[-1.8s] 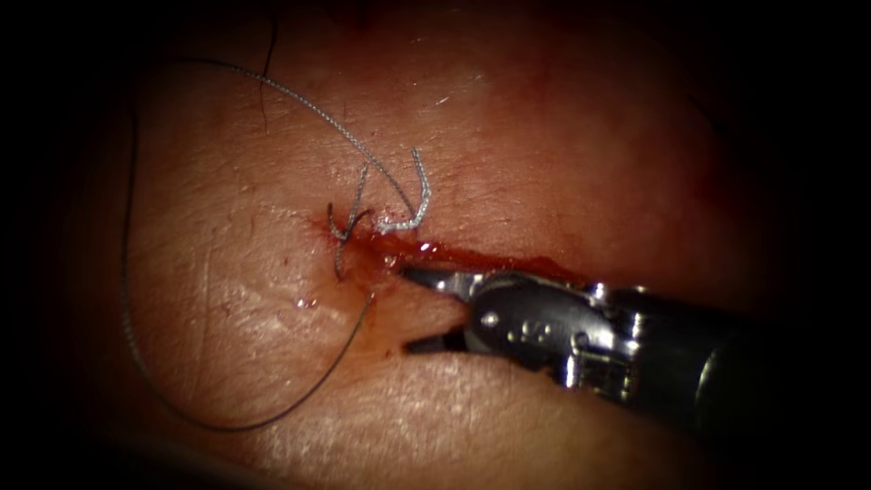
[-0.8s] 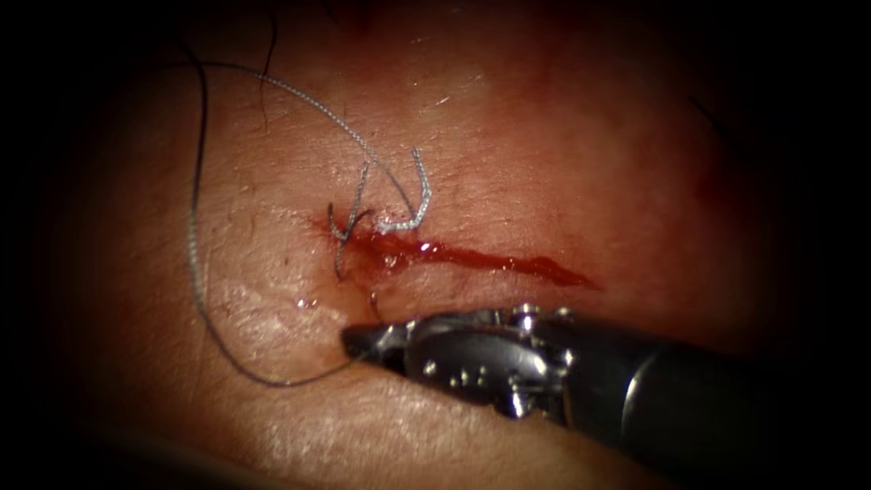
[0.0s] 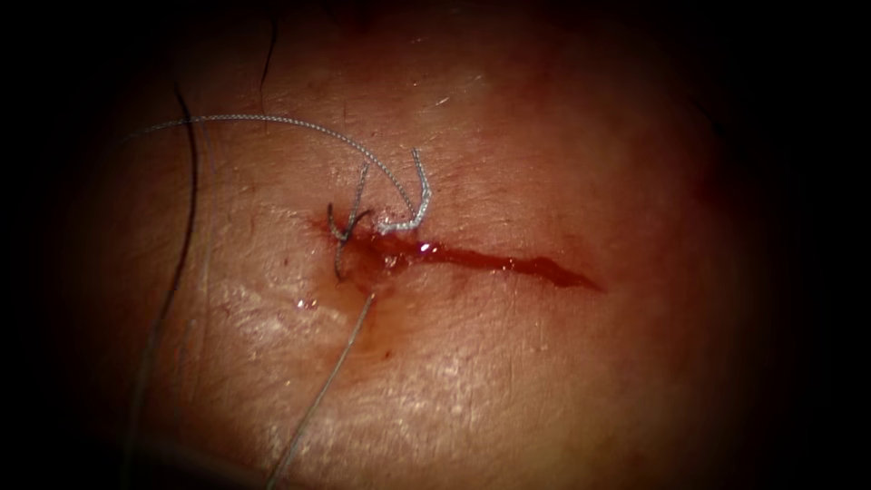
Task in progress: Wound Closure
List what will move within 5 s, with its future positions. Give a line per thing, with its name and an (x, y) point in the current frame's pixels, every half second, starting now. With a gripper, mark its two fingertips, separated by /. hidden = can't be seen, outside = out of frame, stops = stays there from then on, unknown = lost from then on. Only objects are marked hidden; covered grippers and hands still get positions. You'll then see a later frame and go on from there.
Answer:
long grey suture thread: (265, 259) (259, 252) (261, 252) (275, 249) (289, 247) (304, 245) (328, 245) (351, 245) (370, 246) stops
right gripper: outside (482, 342)/(485, 440) (351, 255)/(365, 331) (374, 332)/(383, 384) (397, 409)/(402, 438) (413, 458)/(415, 472) (402, 396)/(408, 430) (391, 333)/(401, 389) (381, 292)/(393, 357) (375, 334)/(381, 365) (411, 370)/(410, 394)

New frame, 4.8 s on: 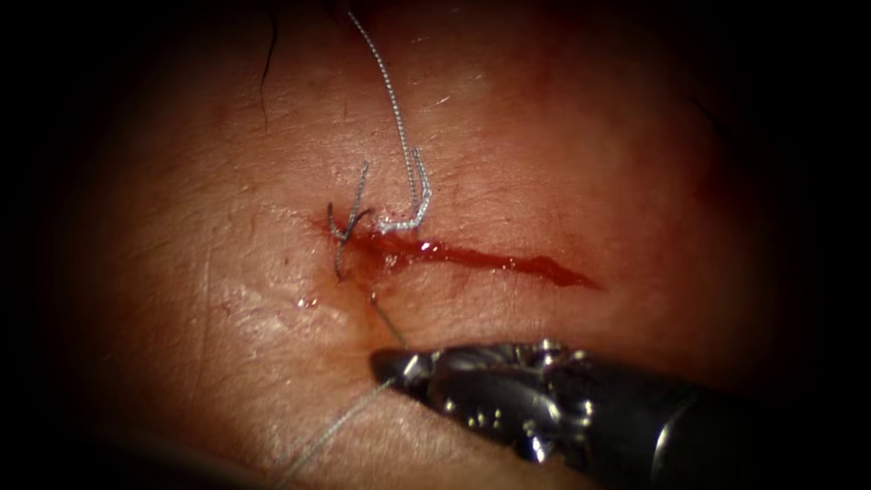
curved suture needle: hidden hidden hidden hidden hidden hidden (187, 228) (199, 237) (210, 245) stops
long grey suture thread: (373, 252) (357, 245) (340, 238) (340, 238) (340, 243) (340, 249) (337, 252) (333, 252) (333, 252) (319, 262) (327, 255)
left gripper: outside outside outside outside outside outside (155, 274)/(161, 308) (168, 284)/(173, 317) (182, 295)/(188, 327) stops
right gripper: (372, 359)/(373, 370) (470, 385)/(467, 430) (568, 411)/(561, 488) (369, 268)/(382, 335) outside outside outside (518, 253)/(503, 346) (442, 146)/(437, 214) (418, 187)/(417, 218) (429, 147)/(431, 218)

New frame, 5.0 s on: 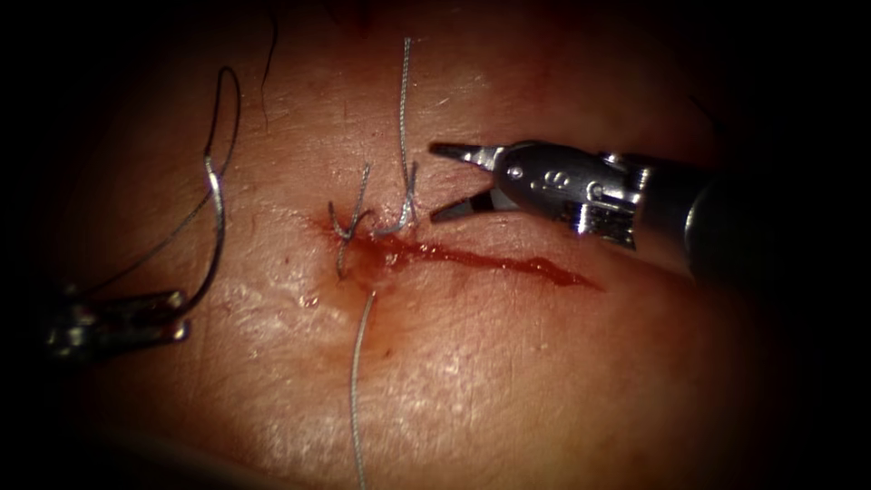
curved suture needle: (211, 248) (214, 252) (224, 260) (228, 264) (238, 269) (249, 275) (253, 136) (320, 61) (357, 142) (351, 139) (323, 128)
long grey suture thread: (327, 255) (327, 256) (329, 256) (329, 256) (332, 257) (335, 259) (347, 238) (361, 245) (374, 252) stops
short pale thread scrap: (401, 208) (382, 188) (646, 178) hidden hidden hidden hidden hidden hidden hidden hidden
left gripper: (182, 297)/(188, 329) (187, 302)/(192, 334) (198, 310)/(202, 342) (201, 315)/(207, 348) (211, 322)/(217, 355) (222, 331)/(227, 363) (234, 166)/(240, 199) (339, 86)/(347, 103) (275, 86)/(300, 148) (337, 147)/(343, 176) (333, 141)/(337, 165)
right gripper: (429, 147)/(431, 218) (396, 157)/(400, 180) (655, 159)/(658, 172) outside outside (528, 248)/(519, 328) (476, 298)/(470, 384) (487, 302)/(479, 388) stops

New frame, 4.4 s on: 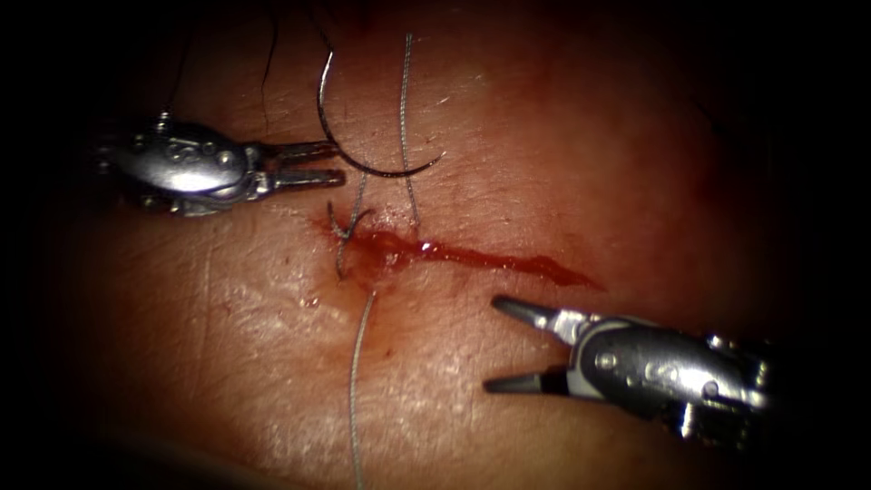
curved suture needle: (357, 142) (329, 130) (301, 118) (279, 109) stops
long grey suture thread: (374, 252) (377, 255) (380, 259) (382, 261) stops
left gripper: (338, 148)/(344, 178) (334, 143)/(338, 168) (330, 137)/(333, 157) (327, 160)/(327, 179) (327, 298)/(323, 335) (328, 437)/(318, 488) (362, 441)/(358, 488) (408, 437)/(404, 487) (425, 456)/(425, 471) (435, 463)/(435, 472) (433, 463)/(433, 474)
right gripper: (493, 301)/(485, 387) (491, 304)/(483, 389) (490, 308)/(482, 392) (489, 311)/(480, 395) (489, 314)/(480, 398) (489, 317)/(480, 400) stops

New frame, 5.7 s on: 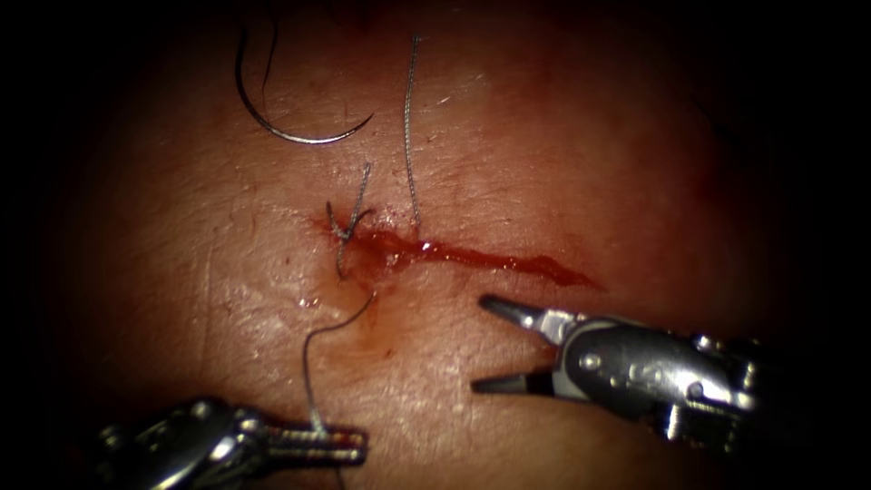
long grey suture thread: (363, 272) (331, 278) (309, 263) (314, 253) (321, 260) (327, 265) (293, 259) (288, 231) (288, 245) (306, 254) (323, 264)
left gripper: (366, 440)/(365, 457) (290, 399)/(284, 418) (261, 282)/(253, 301) (294, 223)/(286, 237) (366, 230)/(361, 239) (347, 283)/(342, 290) (297, 244)/(287, 327) (301, 208)/(295, 222) (299, 230)/(295, 245) (371, 212)/(366, 228) (442, 194)/(438, 210)
right gripper: (480, 299)/(472, 387) (322, 194)/(318, 272) (268, 209)/(268, 285) (268, 282)/(282, 358) (288, 284)/(298, 363) (324, 227)/(317, 305) (321, 223)/(308, 305) (301, 249)/(290, 328) (339, 212)/(327, 295) (318, 239)/(311, 321) (298, 266)/(294, 347)

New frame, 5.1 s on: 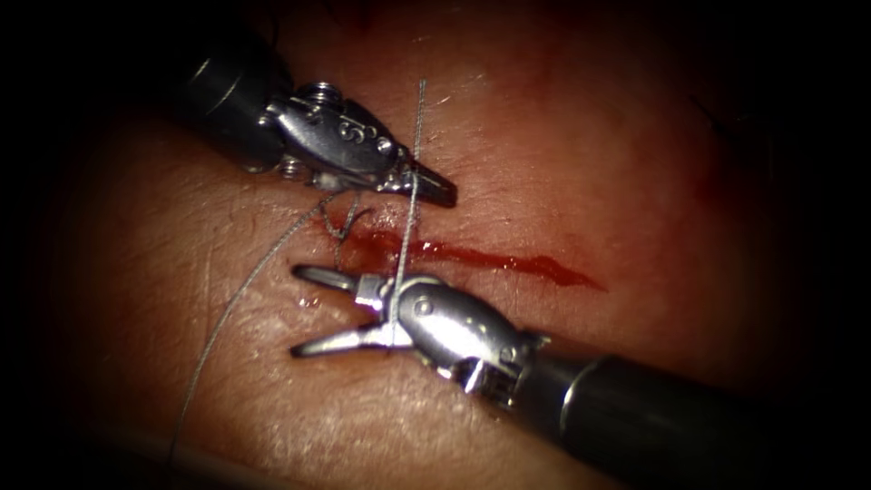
curved suture needle: (279, 109) (280, 115) (283, 130) (283, 127) (283, 127) (283, 127) (283, 128) (281, 133) (280, 138) stops
long grey suture thread: (327, 265) (331, 268) (349, 280) (358, 281) (364, 279) (369, 279) (369, 275) (320, 255) (285, 241) (300, 254) (305, 263)
left gripper: (456, 191)/(452, 207) (426, 249)/(422, 261) (374, 323)/(372, 336) (317, 392)/(314, 424) (300, 455)/(298, 478) (284, 485)/(282, 488) outside outside (313, 197)/(309, 218) (388, 176)/(384, 194) (373, 219)/(369, 232)
right gripper: (294, 271)/(291, 353) (338, 229)/(326, 312) (388, 195)/(366, 270) (378, 197)/(358, 272) (379, 191)/(357, 266) (385, 183)/(363, 255) (375, 185)/(349, 258) (331, 218)/(306, 293) (294, 250)/(272, 327) (290, 266)/(275, 346) (307, 247)/(283, 329)

